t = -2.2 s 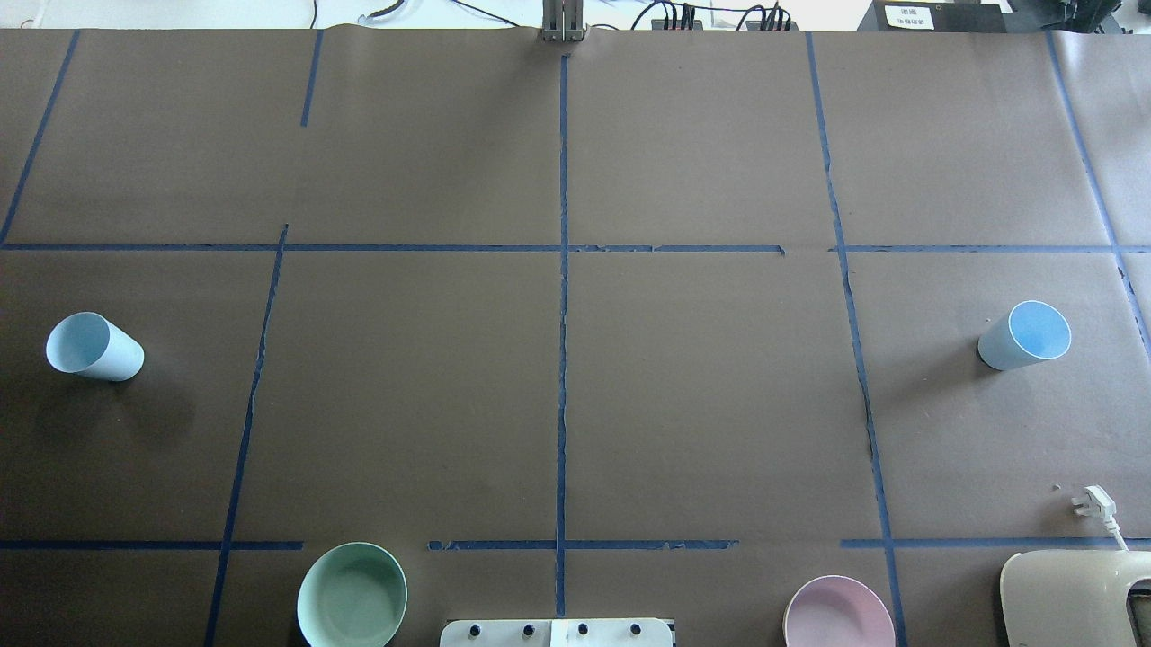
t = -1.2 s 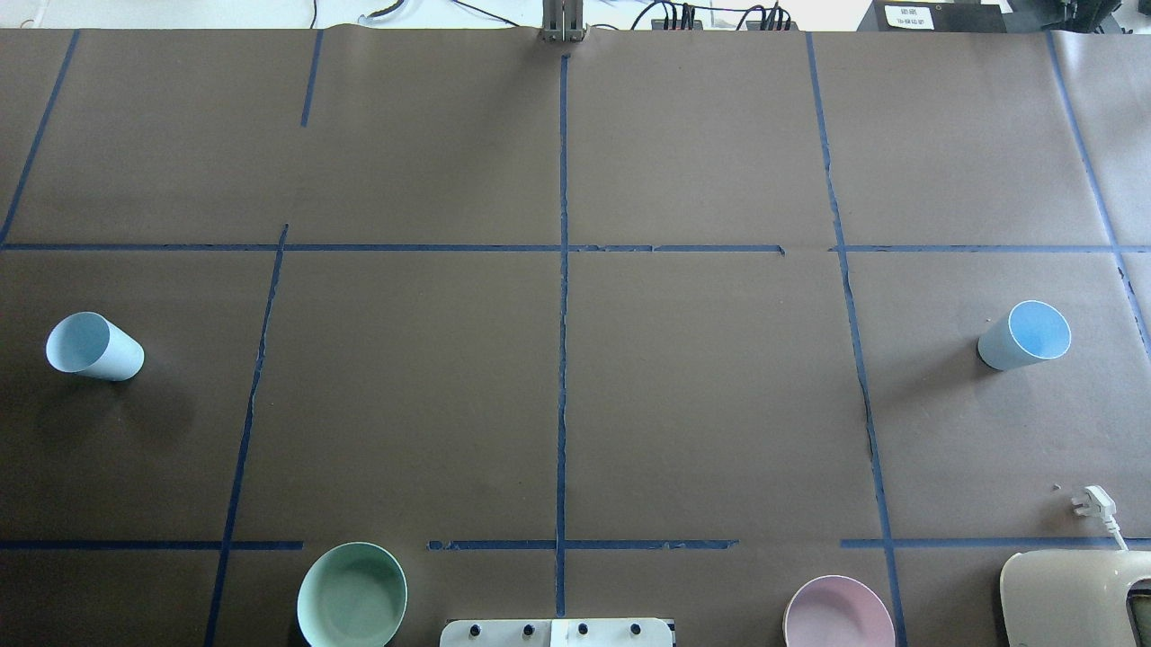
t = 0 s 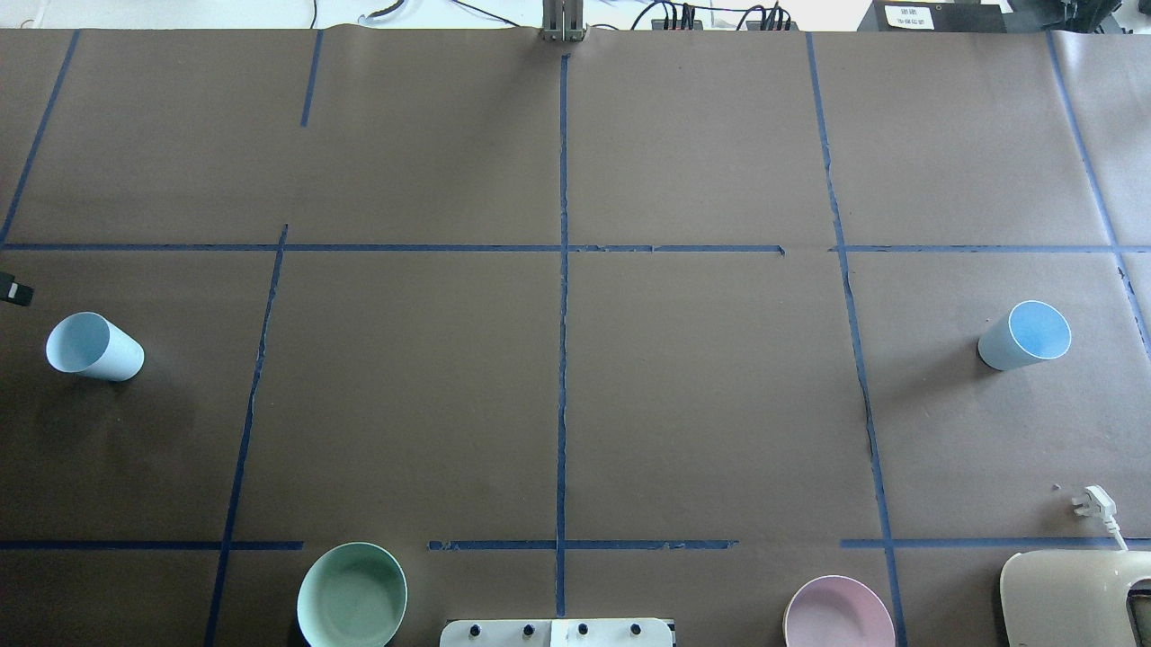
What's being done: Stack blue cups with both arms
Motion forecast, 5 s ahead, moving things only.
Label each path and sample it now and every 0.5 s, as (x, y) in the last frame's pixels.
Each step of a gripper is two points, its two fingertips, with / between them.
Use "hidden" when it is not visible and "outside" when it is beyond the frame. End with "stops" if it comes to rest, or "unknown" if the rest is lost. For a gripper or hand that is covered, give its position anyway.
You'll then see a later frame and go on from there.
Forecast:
light blue cup: (95, 347) (95, 347) (95, 347) (101, 343) (126, 329) (223, 312) (375, 305) (436, 323) (552, 361) stops
robot's left gripper: outside/(22, 298) (4, 347)/(72, 350) (11, 358)/(79, 361) (30, 358)/(90, 361) (82, 348)/(85, 348) (193, 304)/(195, 303) (431, 331)/(434, 330) (524, 360)/(527, 360) (514, 367)/(539, 365) (473, 352)/(543, 346) (316, 309)/(392, 319)

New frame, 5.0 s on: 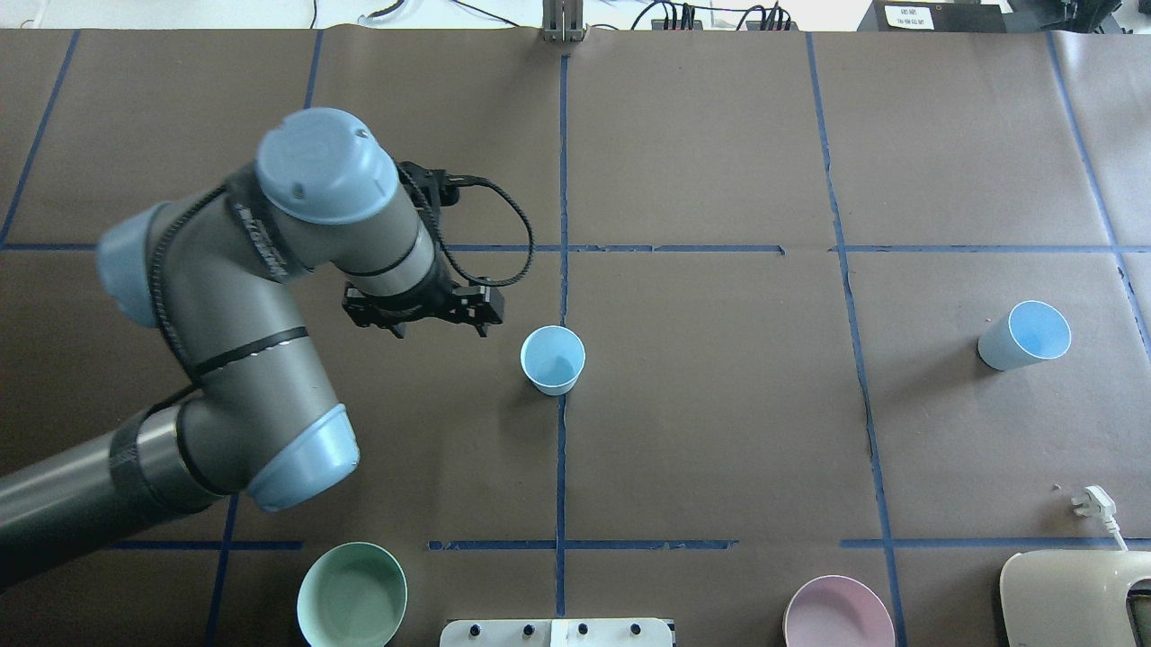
blue cup: (1025, 336) (1025, 336) (1025, 336) (1025, 336) (1025, 336) (1025, 336) (1025, 336) (982, 321) (863, 282) (731, 264) (604, 286)
robot's left gripper: (327, 312)/(403, 321) (37, 232)/(104, 265) outside outside outside outside outside outside outside outside outside
robot's right gripper: outside outside outside (1148, 301)/outside (1053, 285)/(1112, 276) (1036, 325)/(1095, 314) (1023, 342)/(1078, 330) (1025, 328)/(1031, 327) (948, 278)/(951, 278) (737, 268)/(740, 269) (593, 301)/(596, 302)

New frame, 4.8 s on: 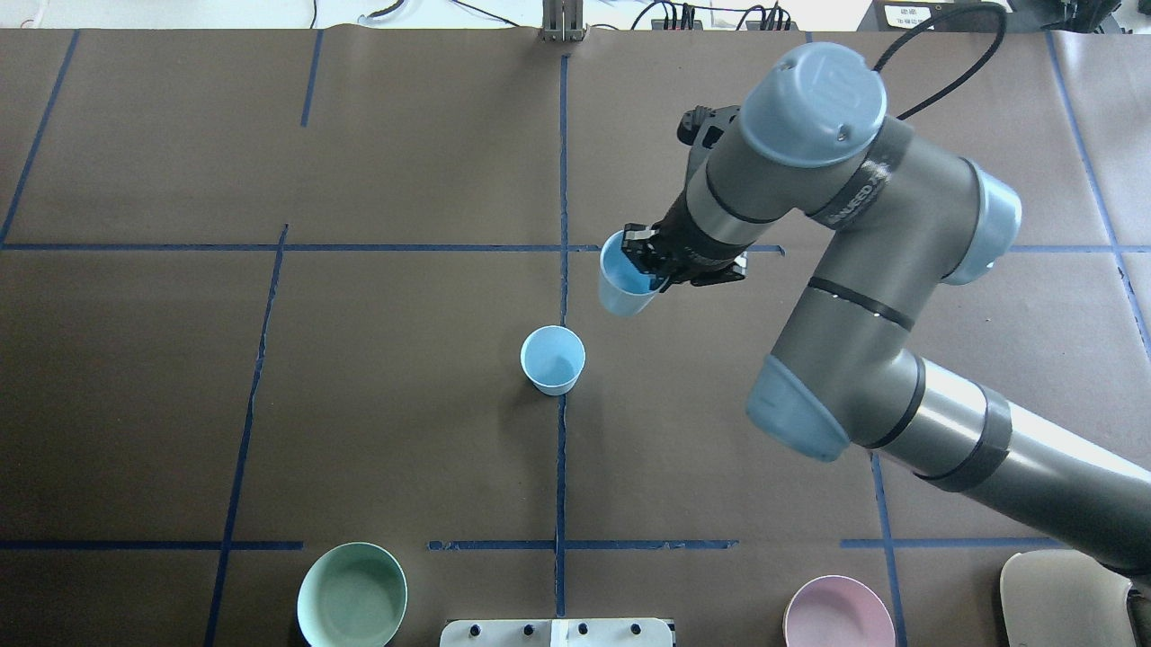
blue cup: (631, 273) (548, 314) (547, 330) (551, 348) stops
robot's right gripper: (629, 289)/(632, 290) (568, 329)/(571, 330) (579, 343)/(582, 344) (554, 347)/(599, 357) (598, 313)/(673, 322) (874, 233)/(943, 220) outside outside stops

